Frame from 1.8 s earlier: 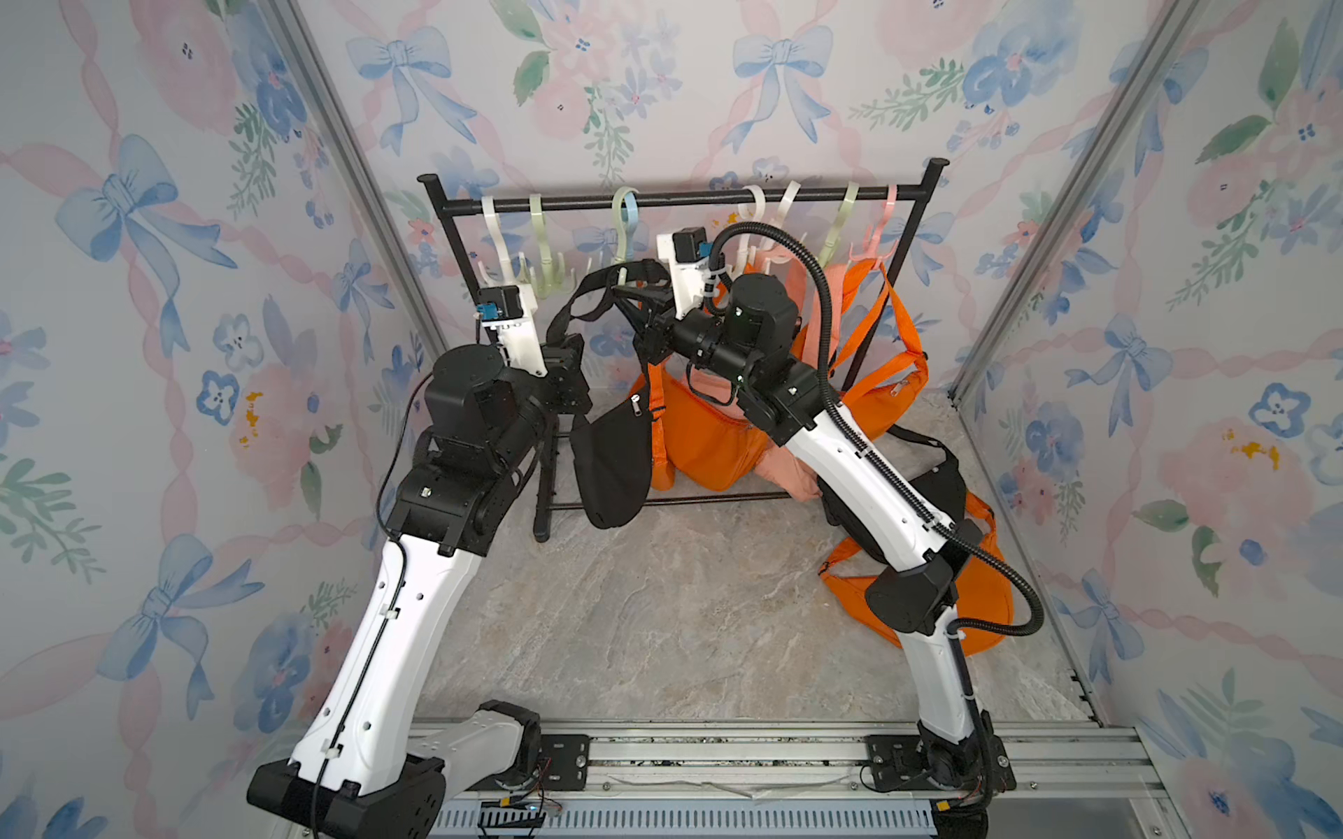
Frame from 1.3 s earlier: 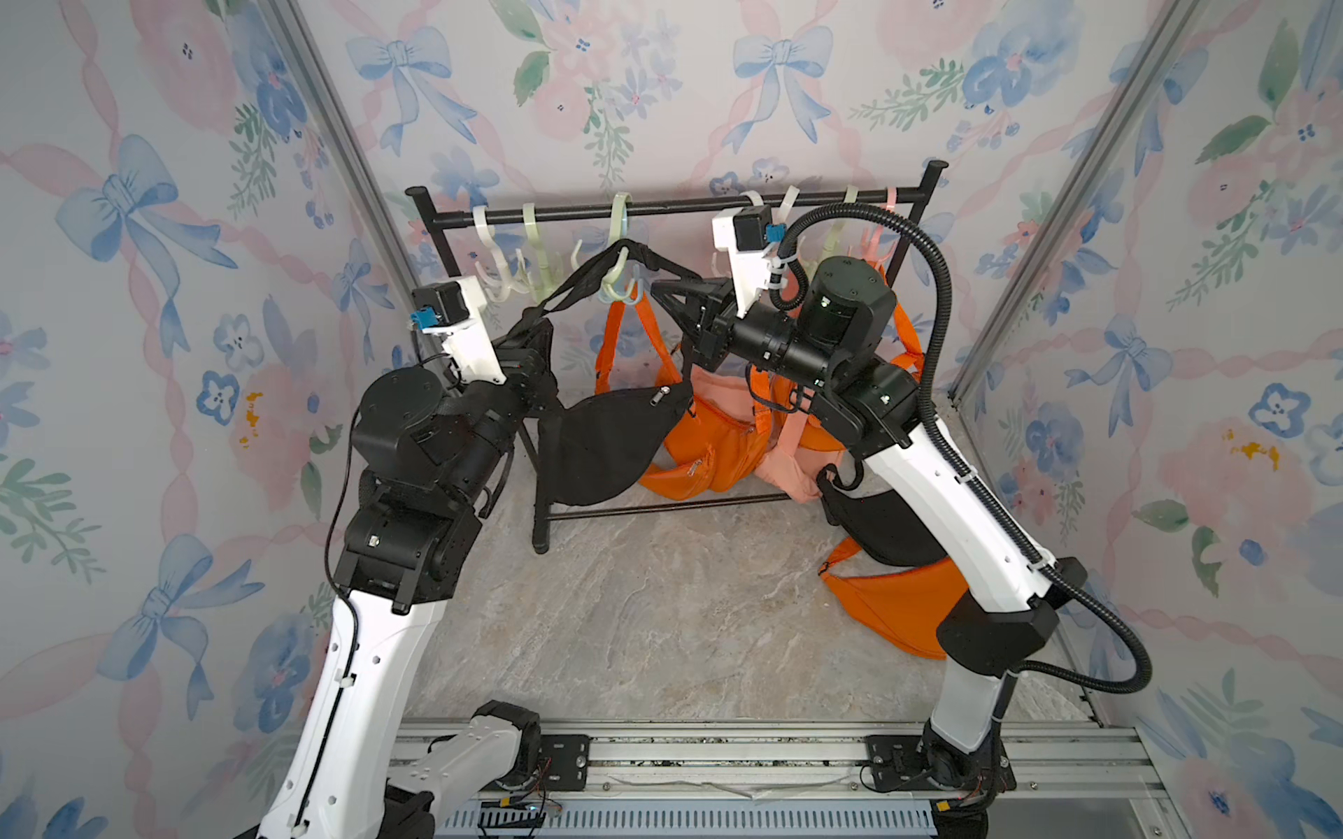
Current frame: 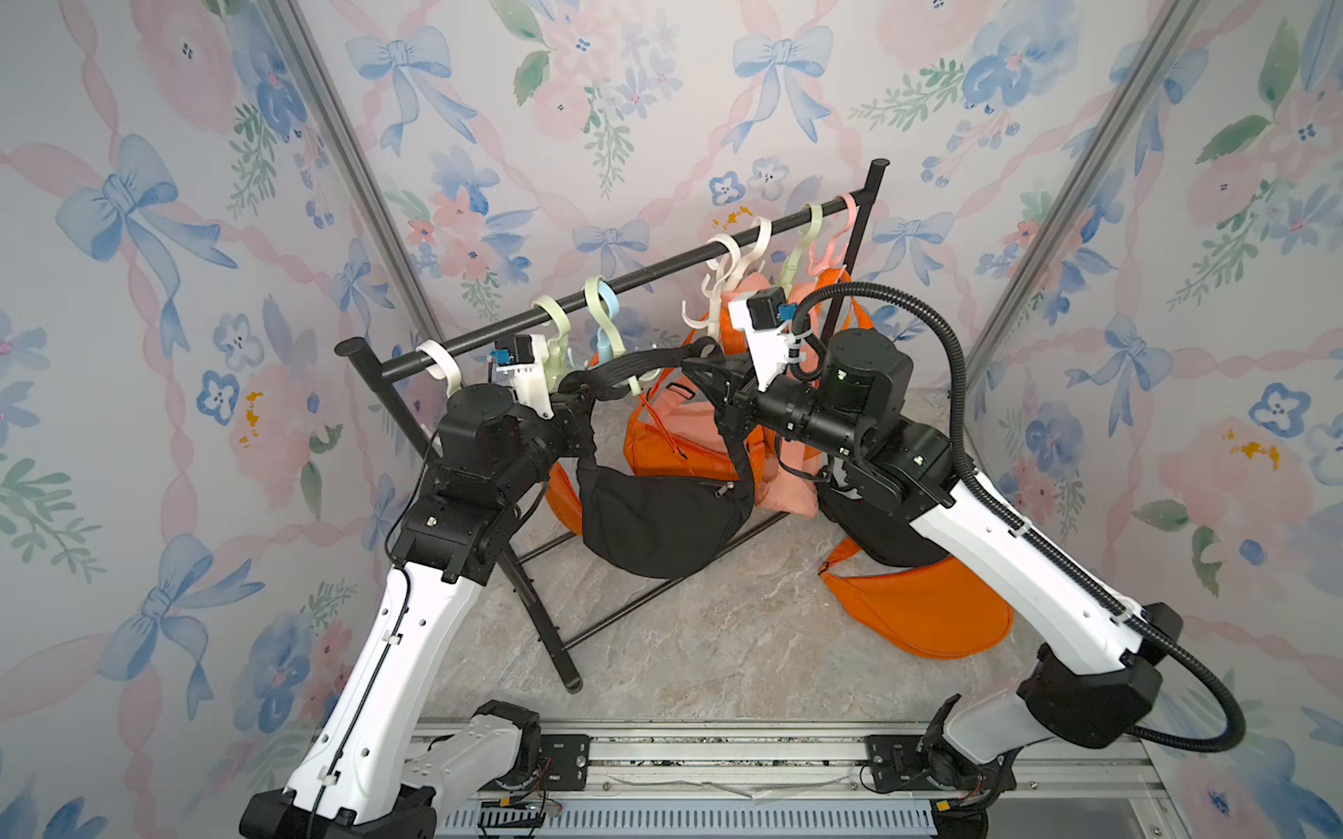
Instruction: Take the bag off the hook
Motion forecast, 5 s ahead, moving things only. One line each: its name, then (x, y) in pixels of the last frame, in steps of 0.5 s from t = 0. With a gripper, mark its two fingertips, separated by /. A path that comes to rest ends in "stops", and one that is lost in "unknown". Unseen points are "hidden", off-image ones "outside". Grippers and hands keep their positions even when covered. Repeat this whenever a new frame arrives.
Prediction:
black sling bag: (659, 501) (663, 493) (659, 493) (660, 489) (658, 492) (655, 483) (654, 438) (645, 409) (655, 437) stops
black clothes rack: (625, 409) (625, 417) (623, 424) (621, 431) (618, 441) (617, 435) (611, 401) (612, 366) (604, 377) stops
orange sling bag: (611, 487) (623, 503) (638, 505) (640, 513) (640, 526) (651, 504) (663, 469) (671, 427) (670, 433) (658, 439) (655, 442)
orange sling bag: (682, 434) (692, 443) (699, 453) (707, 460) (713, 469) (716, 463) (711, 437) (702, 422) stops
white plastic hook: (449, 384) (447, 396) (444, 412) (440, 422) (436, 434) (512, 384) (545, 321) (524, 271) (468, 306) (451, 323) (450, 325)
green plastic hook: (556, 346) (541, 354) (542, 372) (551, 387) (559, 400) (581, 373) (604, 307) (593, 269) (589, 290) stops
blue plastic hook: (609, 331) (627, 344) (634, 354) (637, 364) (636, 374) (640, 361) (658, 306) (664, 262) (651, 278) stops
green plastic hook: (615, 342) (632, 350) (645, 357) (649, 362) (647, 370) (650, 358) (664, 305) (666, 262) (658, 274) stops
robot's left gripper: (593, 391)/(594, 391) (584, 378)/(587, 378) (554, 398)/(609, 394) (575, 421)/(623, 428) (574, 450)/(621, 461) (603, 405)/(653, 412) (610, 335)/(653, 334) (614, 311)/(651, 301) (587, 370)/(630, 366) (570, 407)/(617, 399) (588, 392)/(630, 385)
robot's right gripper: (686, 365)/(687, 364) (655, 309)/(656, 307) (644, 314)/(645, 312) (615, 269)/(616, 268) (613, 271)/(614, 269) (633, 261)/(635, 260) (670, 229)/(671, 229) (666, 238)/(667, 238) (648, 249)/(649, 248) (642, 229)/(644, 228) (645, 235)/(647, 234)

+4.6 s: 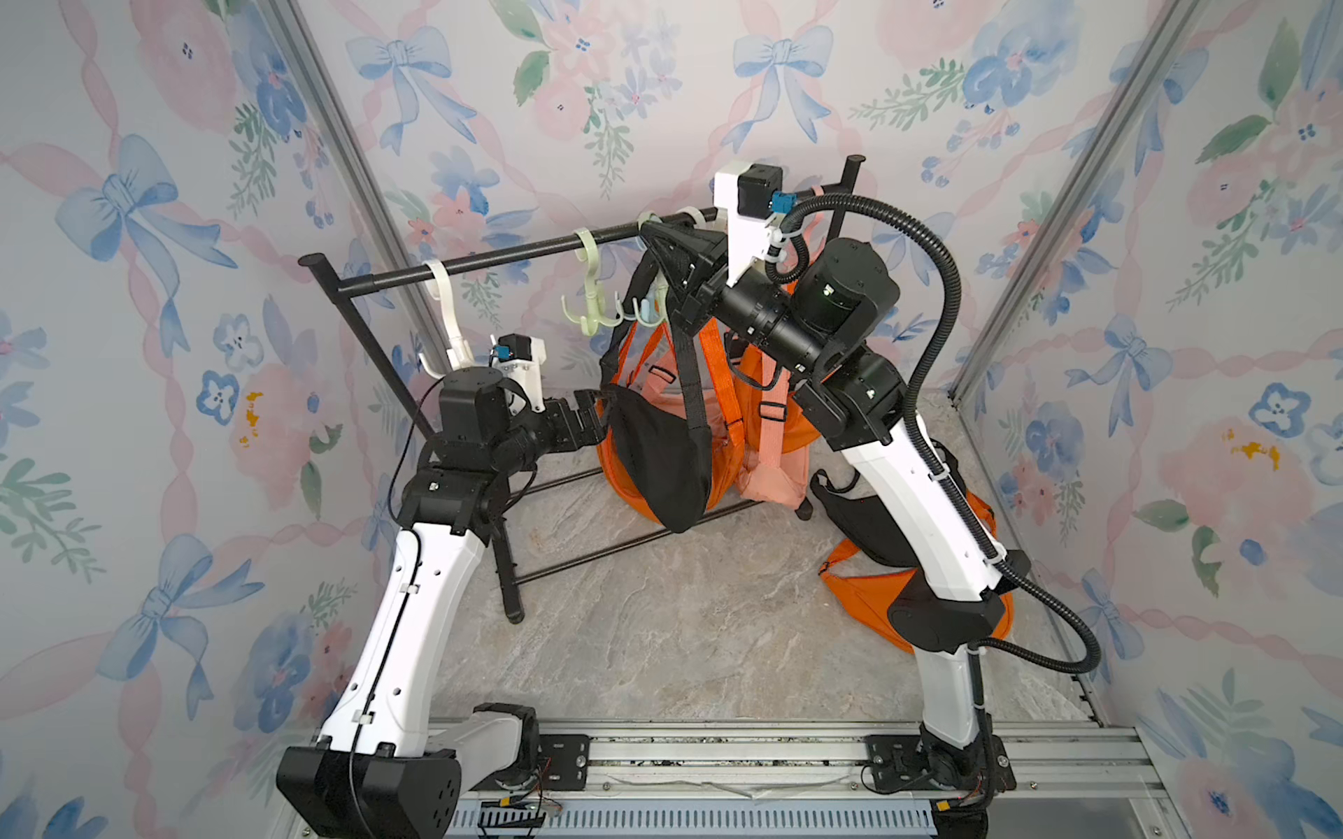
black sling bag: (657, 434) (658, 433) (660, 431) (661, 430) (641, 436) (621, 441) (618, 443) (642, 437) (669, 453) stops
green plastic hook: (592, 292) (592, 292) (592, 292) (592, 292) (591, 292) (590, 292) (584, 293) (569, 297) (565, 296) (535, 291) (485, 294)
robot's left gripper: (566, 406)/(615, 397) (588, 382)/(630, 375) (601, 393)/(622, 387) (601, 382)/(604, 381) (569, 340)/(572, 339) (556, 393)/(559, 392) (483, 417)/(511, 408) (494, 404)/(553, 386) (587, 320)/(645, 315) (589, 286)/(640, 278) (473, 298)/(530, 278)
robot's right gripper: (641, 229)/(643, 228) (650, 235)/(652, 234) (669, 225)/(670, 224) (659, 238)/(661, 237) (615, 265)/(616, 264) (589, 261)/(591, 260) (576, 276)/(577, 275) (666, 272)/(667, 271) (701, 267)/(702, 267) (699, 276)/(700, 275) (714, 271)/(715, 270)

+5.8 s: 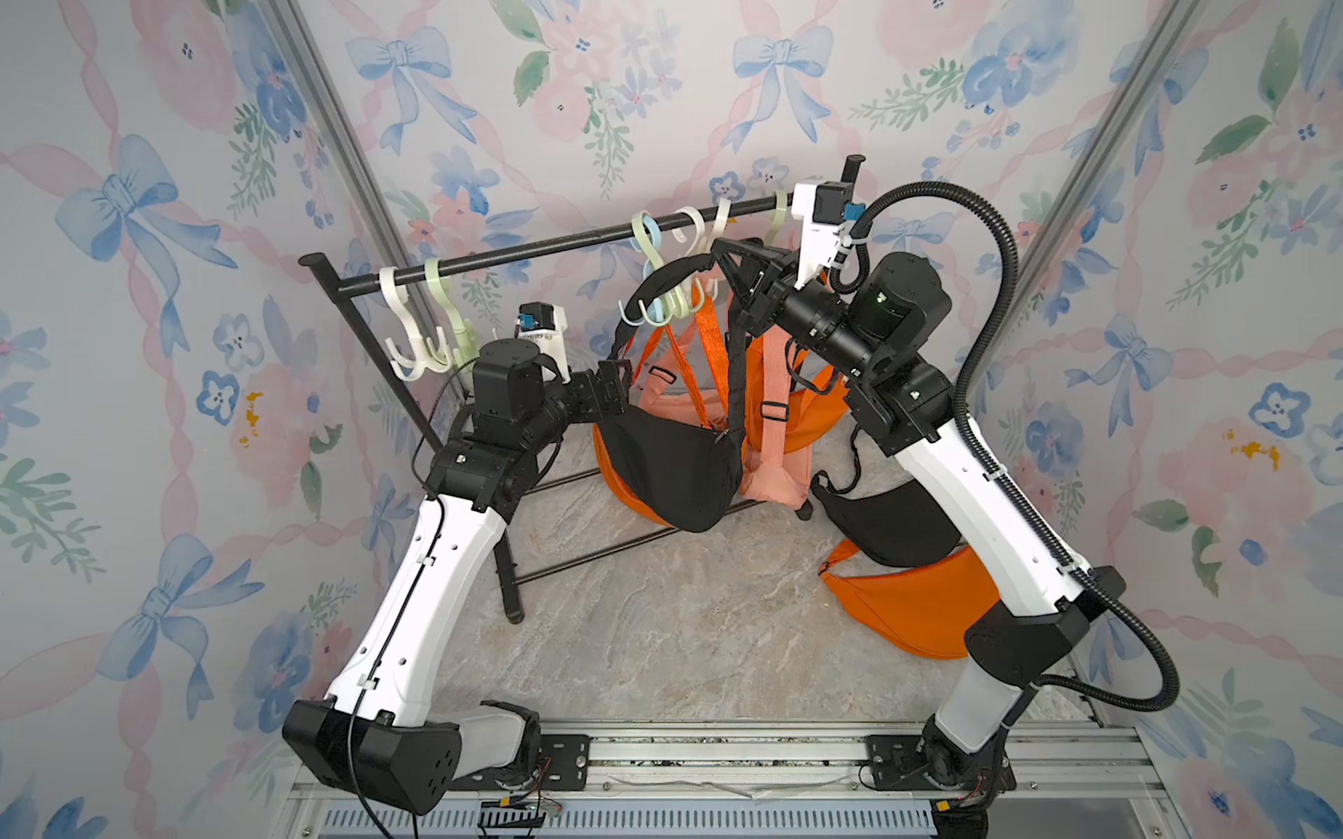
black sling bag: (674, 445) (674, 443) (640, 411) (637, 441) (634, 472) (715, 531) (741, 552) (739, 518) (720, 514) (698, 518) (680, 481)
black clothes rack: (602, 380) (602, 380) (602, 380) (601, 378) (600, 375) (599, 413) (596, 451) stops
orange sling bag: (655, 440) (655, 440) (655, 445) (648, 435) (642, 426) (623, 463) (590, 510) (598, 503) (588, 552) (571, 526) (562, 494)
orange sling bag: (695, 424) (695, 424) (701, 430) (694, 428) (686, 426) (693, 445) (701, 466) (699, 459) (699, 453) (700, 460) (692, 441)
white plastic hook: (409, 331) (411, 331) (411, 331) (409, 324) (407, 317) (399, 377) (401, 438) (401, 455) (392, 453) stops
green plastic hook: (451, 321) (457, 321) (445, 321) (447, 315) (449, 308) (447, 363) (451, 415) (462, 432) (441, 430) stops
blue plastic hook: (648, 279) (648, 279) (644, 279) (640, 274) (636, 268) (611, 320) (619, 354) (598, 369) (581, 359) (591, 349) (581, 342)
green plastic hook: (665, 277) (665, 277) (655, 277) (653, 273) (651, 268) (664, 312) (686, 336) (678, 336) (669, 336) stops
robot's left gripper: (572, 371)/(628, 365) (599, 372)/(628, 366) (580, 325)/(583, 325) (532, 309)/(536, 308) (557, 392)/(560, 391) (692, 502)/(695, 503) (662, 499)/(667, 500) (650, 477)/(656, 477) (628, 467)/(635, 467) (630, 457)/(635, 457) (601, 411)/(608, 411)
robot's right gripper: (716, 244)/(717, 243) (715, 246)/(716, 246) (650, 258)/(651, 258) (586, 299)/(587, 298) (651, 363)/(651, 362) (769, 410)/(770, 409) (765, 423)/(766, 423) (727, 336)/(728, 336) (693, 351)/(694, 350) (694, 339)/(695, 338) (634, 281)/(635, 280)

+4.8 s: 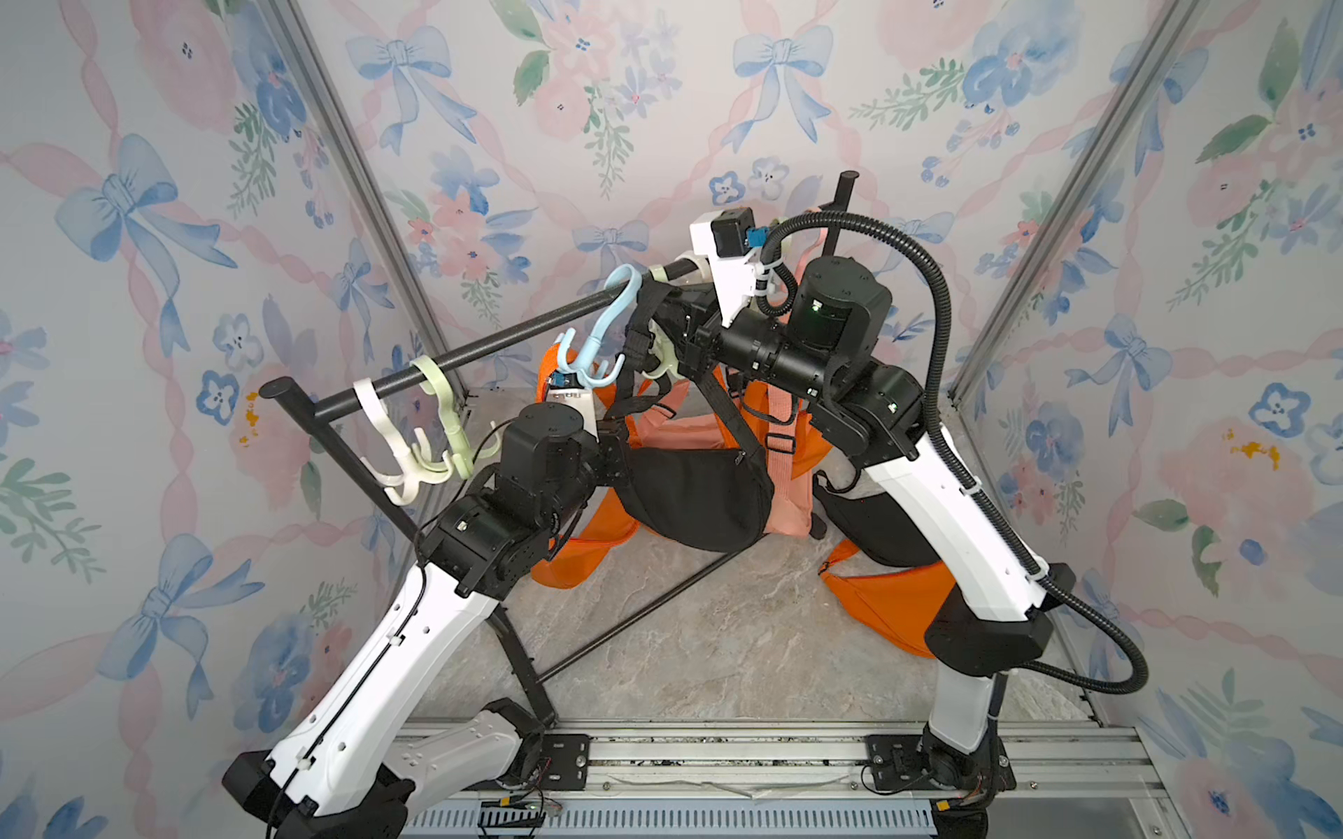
black sling bag: (690, 476) (663, 489) (709, 482) (695, 474) (667, 466) (652, 472) (636, 478) (623, 483) (624, 489) (625, 494) (631, 501)
orange sling bag: (577, 497) (539, 489) (567, 526) (567, 524) (558, 505) (539, 495) (521, 485) (508, 477) (517, 483) (527, 489) (537, 498)
orange sling bag: (697, 443) (684, 438) (695, 457) (692, 461) (701, 474) (696, 472) (690, 470) (687, 469) (689, 475) (691, 481) (694, 486)
blue plastic hook: (600, 334) (552, 354) (571, 367) (581, 363) (567, 354) (558, 355) (549, 356) (542, 356) (545, 355) stops
robot's left gripper: (619, 425)/(624, 424) (575, 414)/(583, 413) (593, 446)/(601, 445) (606, 443)/(614, 442) (591, 416)/(597, 415) (565, 407)/(571, 406) (568, 405)/(573, 404) (569, 396)/(575, 395) (572, 397)/(578, 396) (578, 397)/(584, 395) (593, 385)/(597, 384)
robot's right gripper: (640, 296)/(641, 295) (658, 288)/(659, 286) (765, 263)/(766, 262) (694, 243)/(695, 242) (623, 260)/(624, 259) (692, 347)/(694, 345) (709, 429)/(738, 406) (677, 548)/(697, 522) (682, 460)/(701, 431) (640, 426)/(661, 408) (633, 384)/(634, 383)

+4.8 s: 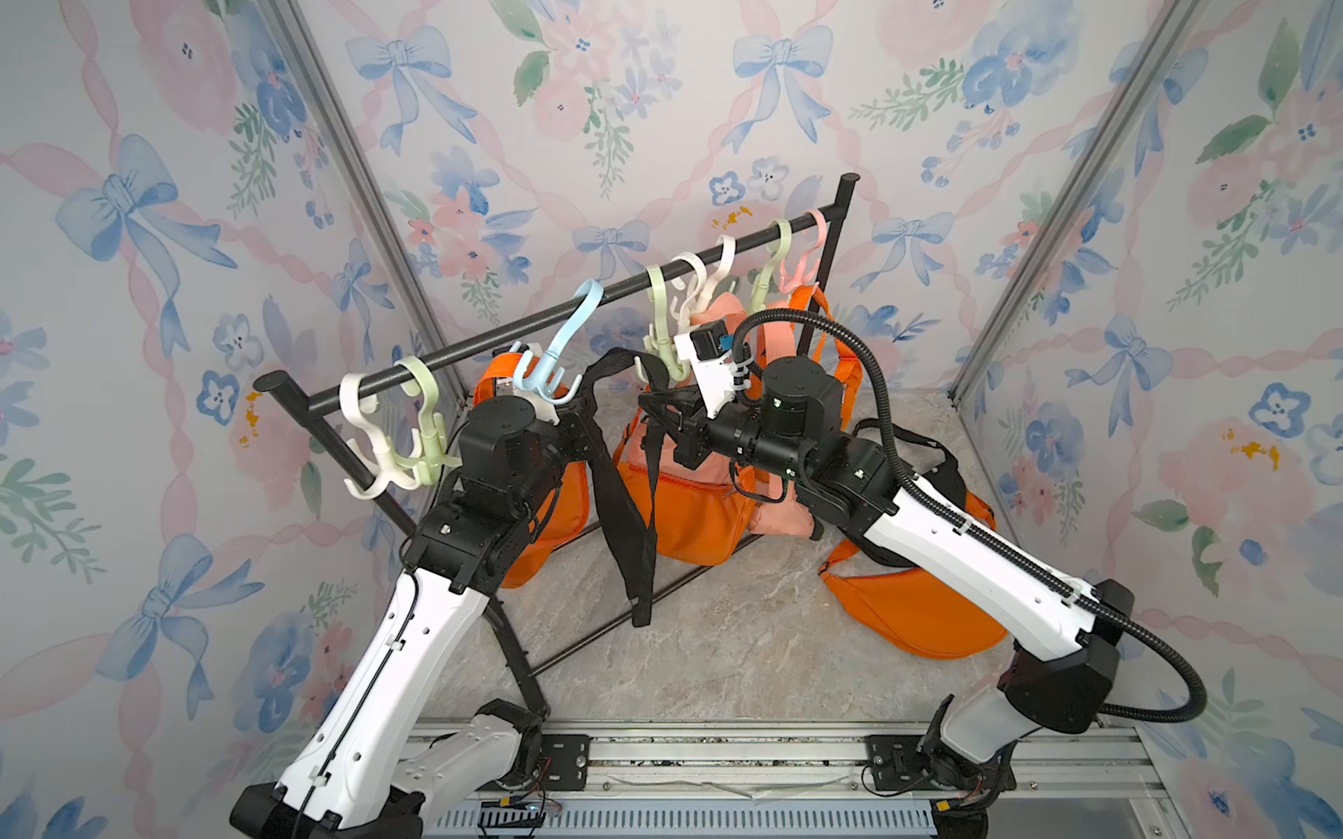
black sling bag: (625, 497) (639, 506) (640, 523) (645, 512) (651, 495) (641, 503) (632, 512) (651, 535) (713, 581) (785, 631) (783, 628)
orange sling bag: (533, 493) (543, 505) (539, 519) (537, 519) (537, 516) (533, 519) (528, 522) (527, 532) (530, 540) (540, 531) (550, 527)
white plastic hook: (371, 445) (373, 445) (372, 458) (362, 466) (350, 472) (346, 470) (341, 468) stops
green plastic hook: (426, 428) (426, 428) (416, 443) (410, 448) (405, 449) (399, 449) (394, 449) (385, 446) (381, 448) (389, 445) (399, 440)
blue plastic hook: (550, 352) (560, 354) (554, 381) (551, 383) (550, 378) (544, 383) (539, 389) (527, 393) (526, 396) (552, 385) (574, 375)
green plastic hook: (661, 329) (659, 331) (645, 350) (635, 354) (625, 352) (629, 352) (633, 352) (618, 348) stops
robot's left gripper: (585, 395)/(589, 394) (602, 382)/(608, 381) (580, 409)/(597, 407) (602, 393)/(609, 392) (582, 387)/(590, 386) (570, 394)/(577, 393) (552, 401)/(603, 395) (550, 403)/(611, 396) (548, 409)/(607, 408) (573, 408)/(631, 406) (584, 408)/(641, 405)
robot's right gripper: (640, 400)/(642, 399) (629, 389)/(630, 388) (705, 470)/(706, 468) (661, 388)/(662, 386) (628, 386)/(629, 383) (648, 399)/(649, 396) (637, 472)/(638, 469) (669, 461)/(670, 458) (725, 455)/(726, 453) (756, 508)/(756, 506) (798, 421)/(799, 421)

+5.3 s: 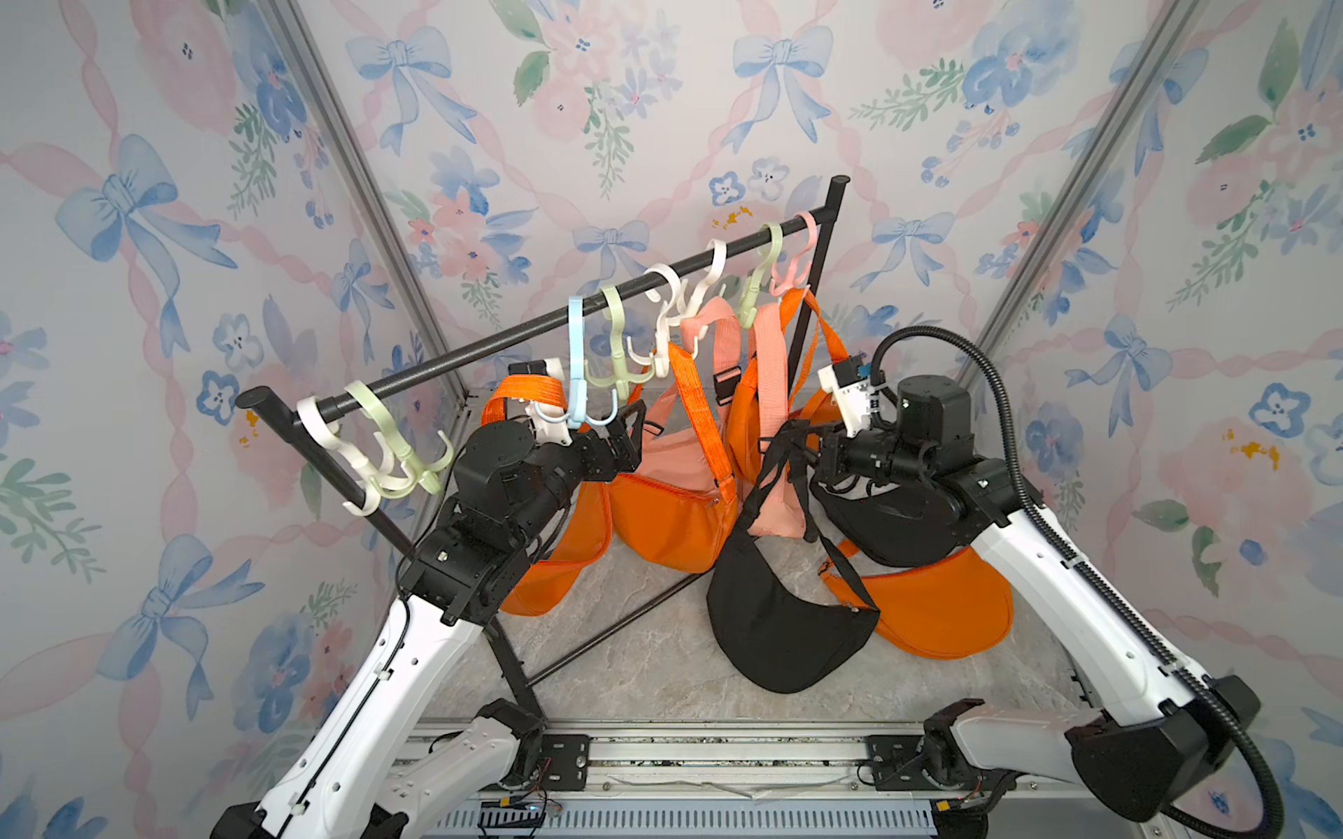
black sling bag: (785, 604) (783, 629) stops
black clothes rack: (583, 449) (583, 449) (583, 449) (583, 449) (591, 433) (603, 396) (639, 330) (624, 330) (621, 331) (638, 325) (638, 325)
orange sling bag: (552, 529) (548, 523) (554, 528) (552, 527) (549, 494) (554, 433) (585, 380) (566, 413) (573, 426) (588, 383) (594, 407)
orange sling bag: (674, 491) (668, 493) (674, 497) (672, 496) (670, 480) (676, 457) (689, 415) (678, 425) (659, 407) (674, 392) (676, 411)
pink sling bag: (741, 447) (741, 447) (741, 447) (741, 447) (743, 437) (746, 423) (758, 402) (752, 406) (739, 403) (752, 395) (755, 401)
orange sling bag: (791, 403) (791, 403) (791, 403) (793, 403) (795, 390) (799, 369) (818, 362) (795, 366) (787, 367) (803, 366) (793, 378)
white plastic hook: (346, 459) (346, 459) (346, 459) (346, 459) (358, 427) (380, 360) (426, 235) (407, 240) (407, 245) (430, 235) (430, 235)
green plastic hook: (399, 440) (399, 440) (399, 440) (399, 440) (408, 408) (424, 345) (462, 234) (444, 242) (443, 245) (466, 239) (466, 239)
blue plastic hook: (577, 373) (581, 371) (582, 371) (589, 365) (585, 343) (566, 303) (582, 238) (589, 241) (556, 243) (581, 239) (579, 239)
green plastic hook: (619, 348) (619, 348) (619, 348) (621, 348) (632, 326) (646, 289) (670, 233) (623, 235) (615, 237) (640, 235) (638, 235)
robot's left gripper: (586, 408)/(643, 405) (588, 407)/(645, 404) (588, 408)/(645, 404) (592, 415)/(648, 411) (579, 388)/(633, 378) (581, 346)/(628, 334) (611, 328)/(653, 317) (609, 342)/(652, 331) (589, 384)/(633, 368) (571, 397)/(614, 380) (532, 400)/(582, 381)
robot's right gripper: (782, 437)/(783, 437) (762, 581)/(763, 580) (772, 592)/(803, 582) (833, 387)/(865, 387) (796, 271)/(823, 268) (816, 248)/(822, 247) (852, 242)/(860, 243) (828, 244)/(837, 245) (829, 242)/(838, 244) (845, 240)/(854, 242) (818, 254)/(861, 259)

